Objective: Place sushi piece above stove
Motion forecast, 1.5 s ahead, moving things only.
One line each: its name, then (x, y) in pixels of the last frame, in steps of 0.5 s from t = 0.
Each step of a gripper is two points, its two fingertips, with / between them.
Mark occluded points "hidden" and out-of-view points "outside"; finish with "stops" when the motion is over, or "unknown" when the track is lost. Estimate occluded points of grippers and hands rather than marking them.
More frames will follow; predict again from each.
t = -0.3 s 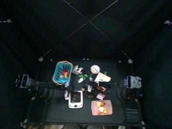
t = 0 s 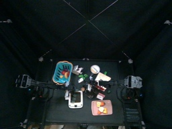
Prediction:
robot's left gripper: (76, 88)/(76, 93) (79, 84)/(79, 88) (78, 82)/(78, 86) (75, 81)/(75, 85)

